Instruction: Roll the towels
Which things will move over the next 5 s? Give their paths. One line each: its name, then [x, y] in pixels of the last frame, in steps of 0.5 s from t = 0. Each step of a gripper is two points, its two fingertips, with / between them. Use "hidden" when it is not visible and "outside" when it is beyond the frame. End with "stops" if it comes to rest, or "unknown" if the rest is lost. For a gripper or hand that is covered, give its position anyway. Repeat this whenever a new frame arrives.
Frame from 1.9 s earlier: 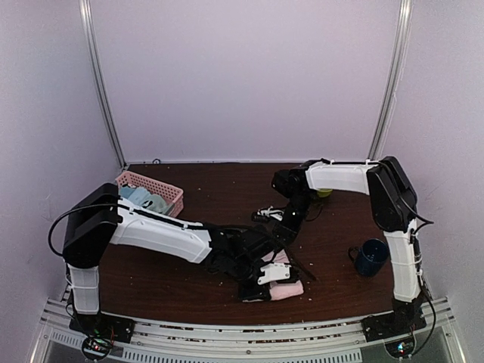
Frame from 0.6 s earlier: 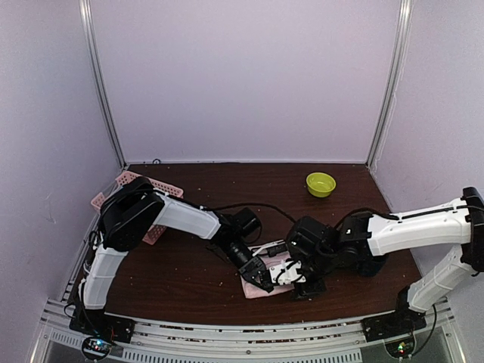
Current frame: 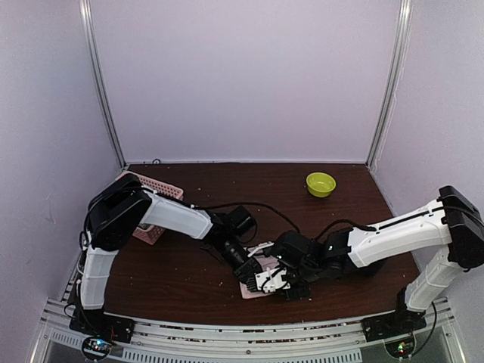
pink towel: [268, 276] [268, 270] [269, 267] [270, 265] [271, 264] [274, 267] [278, 272] [280, 275] [280, 275] [277, 274] [267, 273]
robot's left gripper: [265, 288]/[266, 290] [223, 222]/[232, 235] [259, 252]/[262, 274] [267, 267]/[266, 285] [267, 270]/[267, 277] [263, 278]/[263, 284] [272, 285]/[273, 290] [274, 283]/[275, 285] [274, 283]/[275, 285] [273, 282]/[274, 283] [257, 274]/[260, 278]
robot's right gripper: [275, 291]/[274, 285] [273, 282]/[272, 278] [274, 274]/[274, 274] [275, 275]/[275, 274] [277, 272]/[277, 270] [286, 238]/[289, 233] [297, 159]/[302, 154] [317, 239]/[310, 224] [299, 289]/[294, 271] [287, 286]/[285, 272] [277, 280]/[276, 273]

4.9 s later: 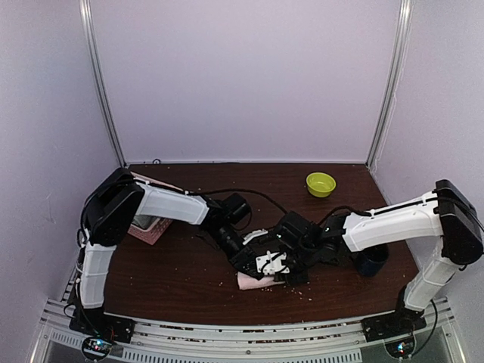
pink towel: [267, 274] [265, 267] [264, 262] [264, 261] [266, 259] [274, 251] [274, 252] [273, 253] [271, 253] [261, 254] [255, 255]
robot's left gripper: [257, 274]/[260, 278] [221, 224]/[229, 237] [250, 247]/[253, 268] [264, 257]/[264, 276] [265, 258]/[266, 272] [271, 251]/[275, 261] [272, 251]/[275, 259] [271, 255]/[274, 261] [270, 254]/[273, 261] [222, 238]/[236, 255] [187, 180]/[211, 195]
robot's right gripper: [277, 280]/[276, 273] [273, 268]/[272, 264] [272, 263]/[272, 262] [272, 263]/[272, 262] [275, 233]/[276, 228] [317, 193]/[316, 177] [311, 269]/[308, 253] [290, 262]/[288, 244] [286, 258]/[285, 246] [277, 255]/[275, 246] [272, 254]/[271, 247]

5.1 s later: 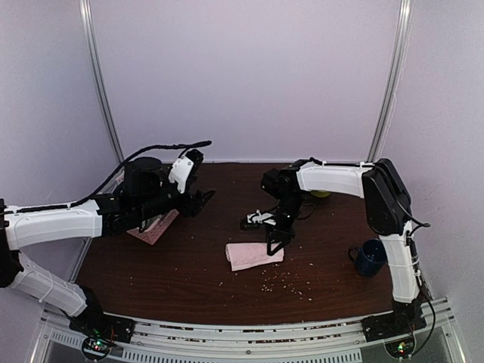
pink towel: [254, 255] [253, 253] [252, 250] [254, 246] [256, 242] [256, 235] [223, 203] [178, 189] [153, 194] [159, 201] [159, 208]
robot's left gripper: [198, 179]/[214, 192] [255, 243]/[257, 266] [253, 248]/[252, 269] [256, 245]/[255, 258] [259, 245]/[258, 251] [255, 238]/[255, 244] [230, 204]/[233, 209] [155, 180]/[159, 181] [154, 197]/[158, 198] [158, 200]/[161, 200] [160, 210]/[164, 210]
robot's right gripper: [271, 256]/[270, 250] [268, 253]/[268, 250] [267, 253]/[268, 250] [268, 252]/[269, 250] [276, 242]/[278, 239] [302, 206]/[303, 203] [303, 211]/[303, 208] [304, 219]/[304, 217] [304, 222]/[304, 220] stops

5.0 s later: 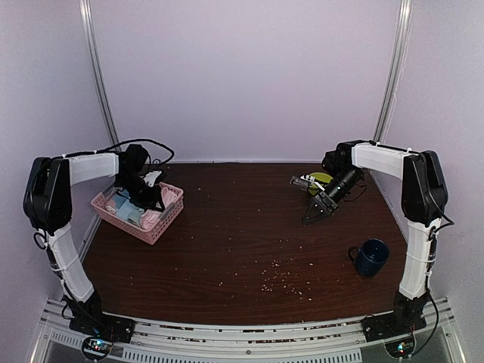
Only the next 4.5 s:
robot's left gripper: [160, 210]/[164, 210] [158, 212]/[162, 213] [158, 213]/[162, 215] [158, 212]/[167, 216] [156, 208]/[168, 213] [153, 193]/[154, 193] [160, 222]/[160, 222] [164, 195]/[164, 195] [170, 205]/[170, 205] [159, 159]/[165, 161]
robot's right gripper: [305, 224]/[305, 222] [305, 224]/[305, 222] [305, 226]/[305, 224] [305, 226]/[305, 224] [305, 226]/[305, 224] [305, 226]/[305, 225] [305, 226]/[305, 225] [305, 226]/[305, 225] [307, 217]/[307, 215] [338, 141]/[352, 134]

